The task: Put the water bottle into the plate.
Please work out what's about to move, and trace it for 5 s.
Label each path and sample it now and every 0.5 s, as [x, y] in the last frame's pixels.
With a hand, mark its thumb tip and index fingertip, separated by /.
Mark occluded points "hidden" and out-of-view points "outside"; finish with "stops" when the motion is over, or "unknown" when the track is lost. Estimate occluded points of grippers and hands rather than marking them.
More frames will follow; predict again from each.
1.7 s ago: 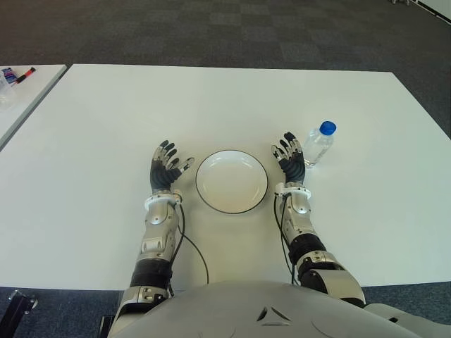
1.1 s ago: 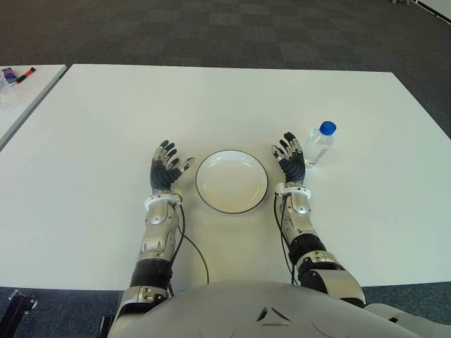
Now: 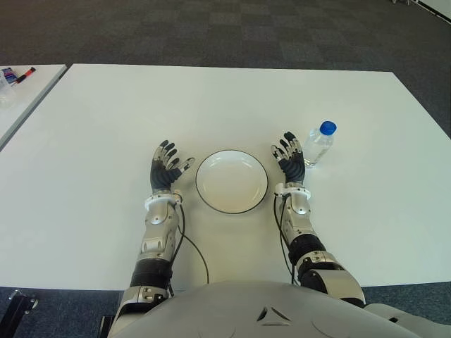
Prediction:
right robot hand: [273, 146]/[288, 132] [271, 146]/[291, 125] [269, 145]/[293, 118] [262, 154]/[296, 115] [264, 157]/[304, 109] [268, 156]/[314, 103] [279, 149]/[335, 97] [289, 143]/[355, 91] [291, 142]/[357, 87] [294, 142]/[356, 92] [296, 142]/[355, 96]

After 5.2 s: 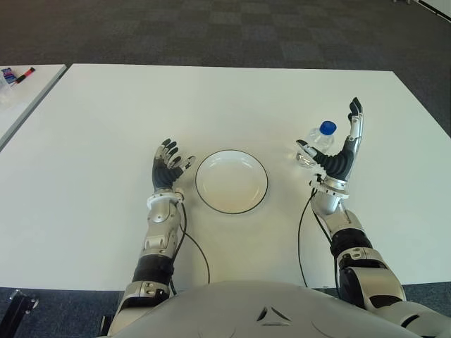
clear water bottle with blue cap: [316, 145] [316, 145] [316, 145] [315, 145] [313, 144] [308, 142] [305, 142] [302, 142] stops
right robot hand: [297, 142]/[355, 98] [299, 140]/[356, 103] [301, 139]/[357, 107] [301, 138]/[356, 110] [299, 136]/[346, 115] [296, 135]/[335, 117] [293, 136]/[330, 119] [288, 139]/[322, 123] [288, 139]/[322, 123] [287, 139]/[321, 123] [282, 143]/[316, 128]

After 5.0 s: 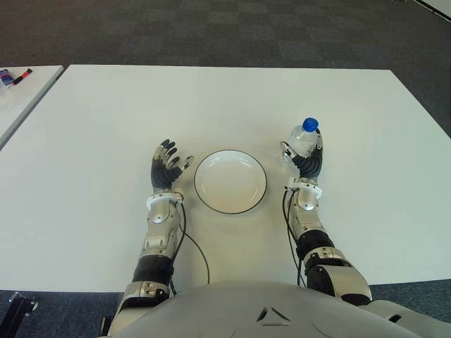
clear water bottle with blue cap: [300, 142] [299, 142] [296, 141] [294, 141] [293, 141] [291, 140] [289, 139] [288, 138] stops
right robot hand: [282, 143]/[316, 128] [279, 144]/[313, 128] [277, 145]/[309, 131] [275, 146]/[305, 134] [275, 145]/[303, 133] [274, 143]/[302, 131] [272, 141]/[300, 130] [270, 140]/[298, 130] [268, 139]/[297, 130] [269, 135]/[298, 128] [270, 133]/[297, 127]

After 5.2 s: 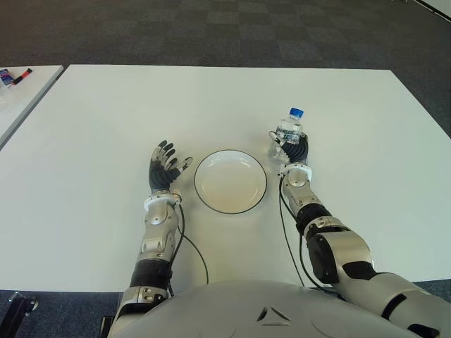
clear water bottle with blue cap: [286, 136] [281, 136] [275, 135] [276, 132] [275, 135] [265, 142] [257, 152] [248, 162] [241, 170] stops
right robot hand: [270, 132]/[296, 127] [263, 136]/[292, 127] [257, 139]/[287, 127] [256, 140]/[290, 124] [254, 146]/[290, 127] [243, 156]/[281, 132] [237, 166]/[271, 139] [230, 176]/[261, 147] [224, 184]/[252, 154] [222, 185]/[248, 155] [221, 185]/[247, 155]

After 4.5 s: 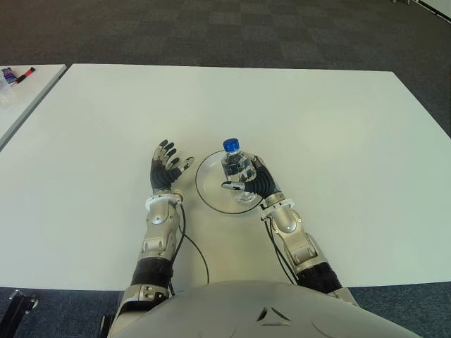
right robot hand: [222, 185]/[248, 155] [221, 185]/[247, 155] [220, 184]/[245, 154] [219, 184]/[244, 154] [218, 183]/[244, 153] [219, 182]/[245, 152] [220, 179]/[244, 149] [221, 177]/[243, 146] [221, 175]/[242, 142] stops

